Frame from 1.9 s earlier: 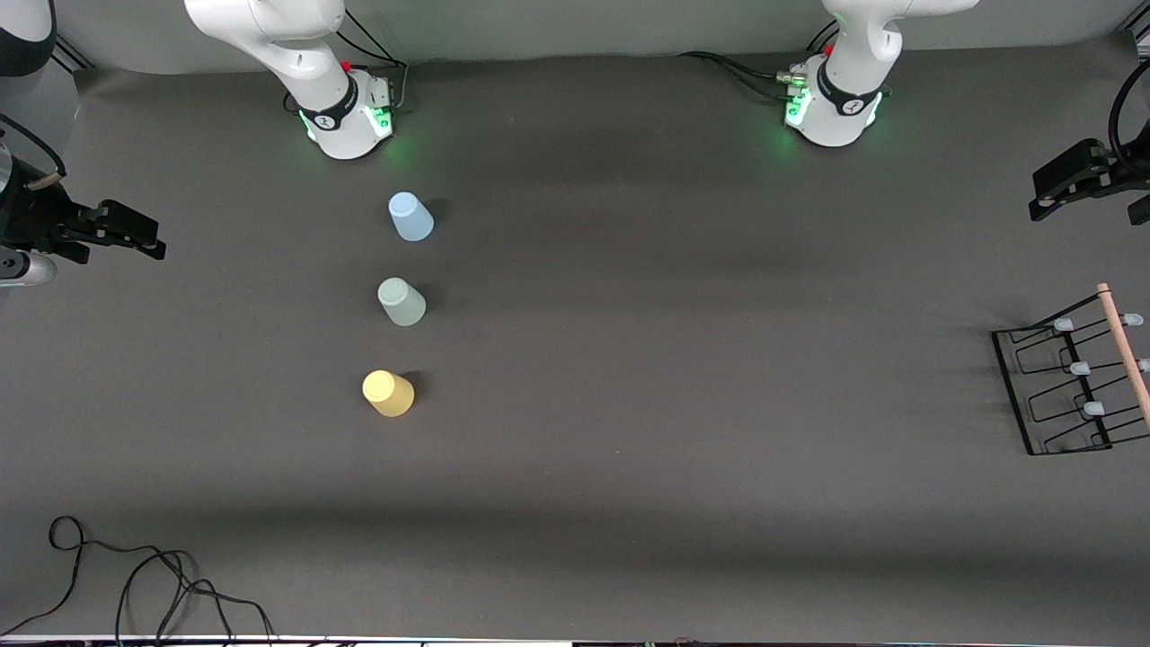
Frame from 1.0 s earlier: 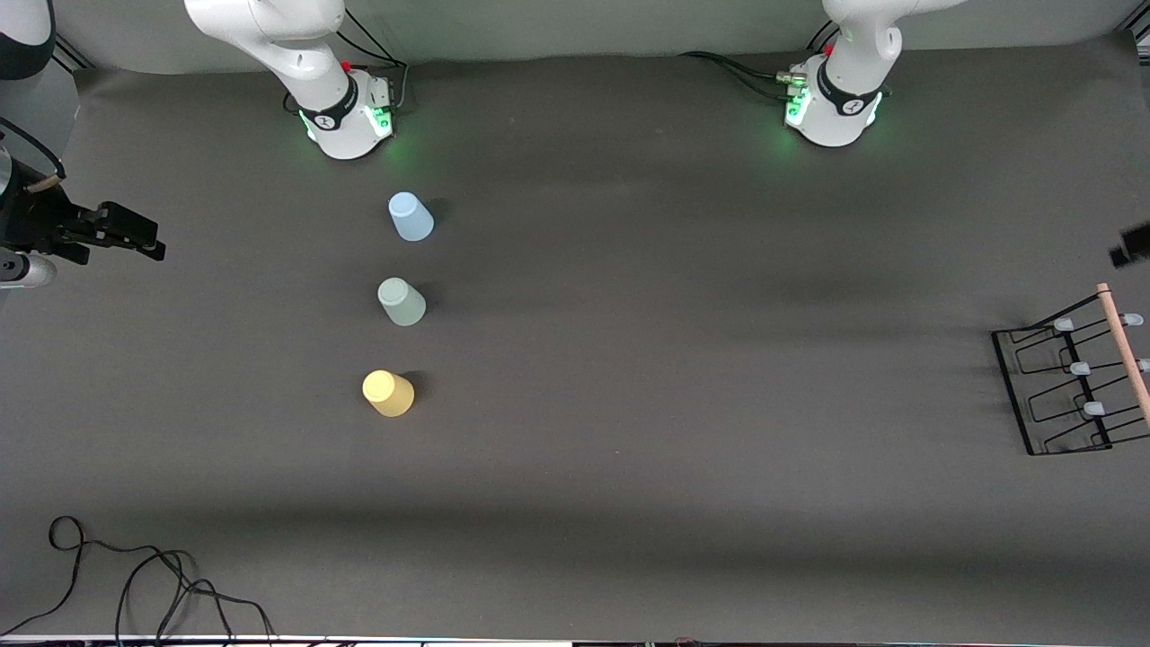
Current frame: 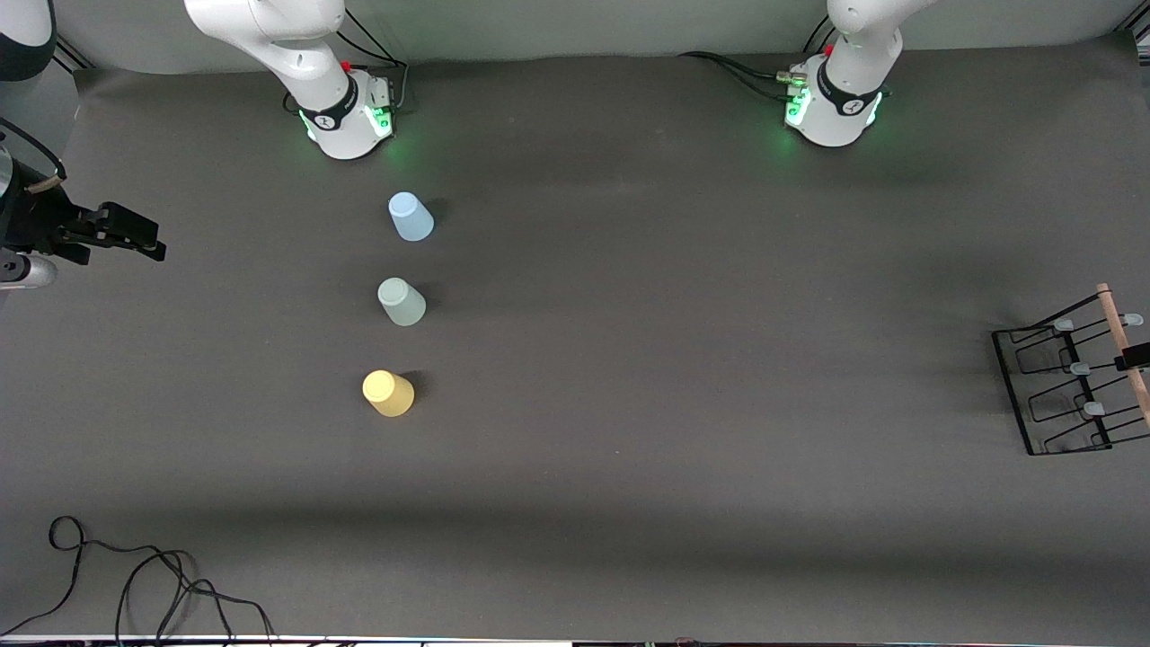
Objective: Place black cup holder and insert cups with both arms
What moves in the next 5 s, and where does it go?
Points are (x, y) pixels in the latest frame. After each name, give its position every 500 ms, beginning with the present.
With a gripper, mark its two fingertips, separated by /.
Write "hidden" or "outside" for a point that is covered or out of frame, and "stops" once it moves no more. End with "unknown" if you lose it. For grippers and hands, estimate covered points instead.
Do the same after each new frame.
black wire cup holder with wooden handle: (1078, 376) (1078, 376) (1078, 376) (1028, 371) (950, 361) (804, 335) (679, 314) (621, 305) stops
robot's left gripper: (1124, 364)/outside (1111, 363)/(1148, 362) (1120, 364)/(1131, 364) (1118, 361)/(1129, 362) (1002, 349)/(1014, 349) (822, 322)/(833, 322) (678, 291)/(688, 290) (612, 280)/(622, 280) (610, 289)/(619, 289) (594, 302)/(632, 300) (673, 313)/(737, 308)
robot's right gripper: (90, 258)/(160, 254) (90, 258)/(160, 254) (91, 258)/(160, 254) (91, 258)/(161, 255) (91, 258)/(161, 255) (91, 258)/(161, 255) (91, 258)/(161, 255) (91, 258)/(161, 255) (91, 258)/(161, 255) (91, 258)/(161, 254) (116, 254)/(183, 251)

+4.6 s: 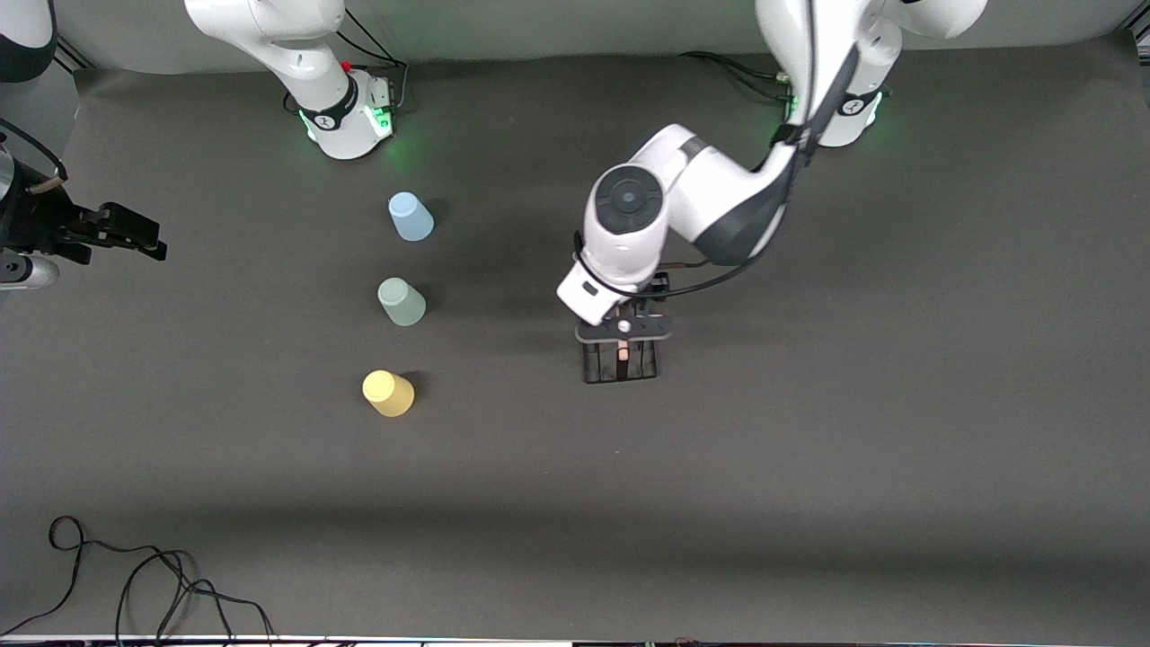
pale green cup: (401, 302) (401, 302) (401, 302) (401, 302) (401, 302) (403, 302) (405, 302) (411, 302) (435, 284) (521, 250) (574, 254)
robot's left gripper: (593, 306)/(637, 304) (698, 314)/(765, 308) (931, 288)/(1009, 280) (1042, 245)/(1125, 242) (1039, 258)/(1124, 256) (1035, 255)/(1120, 254) (1024, 255)/(1106, 254) stops
robot's right gripper: (92, 257)/(161, 254) (126, 253)/(192, 251) (256, 280)/(315, 284) (338, 299)/(387, 305) (355, 310)/(402, 317) (363, 307)/(407, 313) (380, 298)/(424, 303) (390, 299)/(422, 302) (412, 276)/(446, 282) (500, 237)/(534, 248) (554, 238)/(587, 252)

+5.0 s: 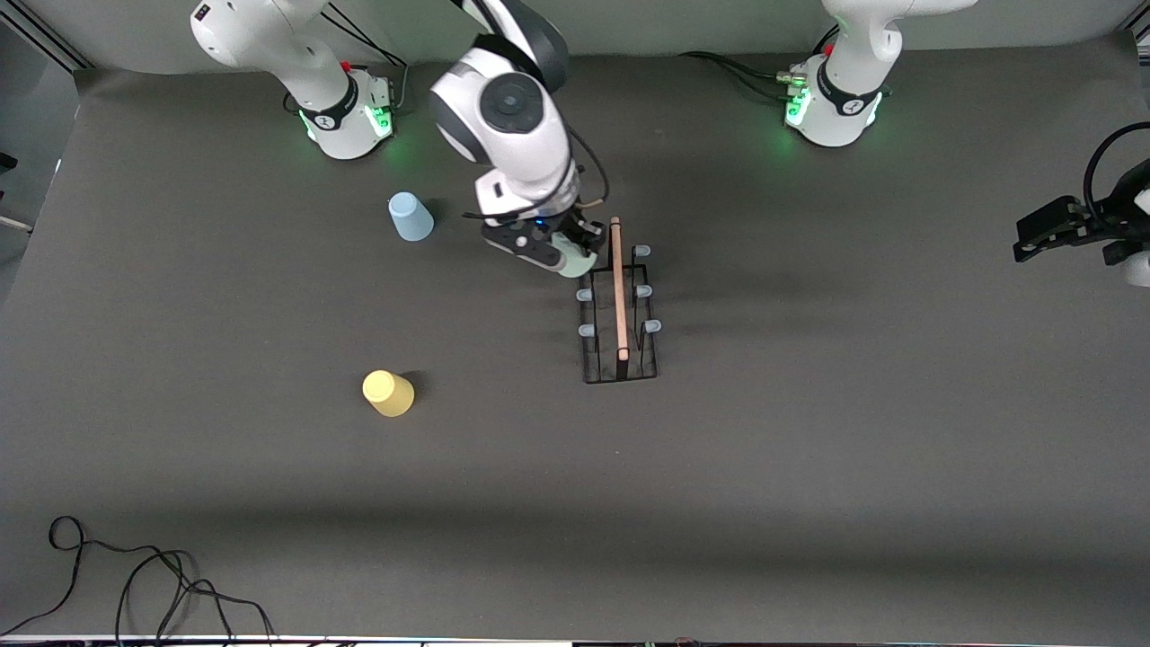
yellow cup: (388, 392) (388, 392) (388, 392) (388, 392) (388, 392) (388, 392) (388, 392) (392, 392) (402, 383) (469, 358) (555, 333)
robot's right gripper: (552, 238)/(585, 252) (566, 251)/(599, 265) (546, 255)/(594, 275) (447, 305)/(501, 320) (368, 349)/(423, 359) (357, 380)/(409, 389) (343, 402)/(392, 409) (366, 393)/(411, 399) (368, 383)/(403, 386) (454, 353)/(488, 364) (538, 321)/(572, 335)

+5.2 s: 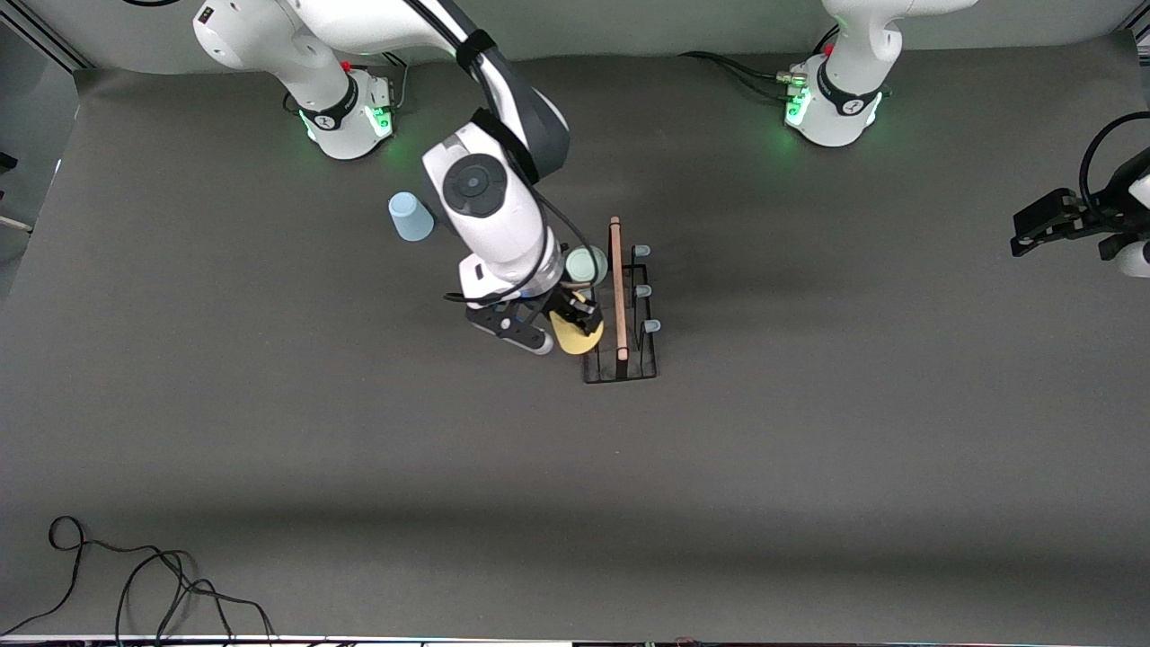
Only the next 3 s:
robot's left gripper: (1017, 249)/(1099, 252) (1020, 249)/(1101, 252) (1021, 248)/(1101, 251) (1025, 240)/(1108, 243) (1032, 226)/(1120, 229) (1017, 226)/(1105, 227) (1017, 215)/(1105, 215)
robot's right gripper: (554, 317)/(587, 331) (563, 322)/(596, 336) (539, 324)/(587, 344) (424, 301)/(484, 318) (280, 272)/(349, 281) (213, 281)/(279, 289) (162, 271)/(229, 271)

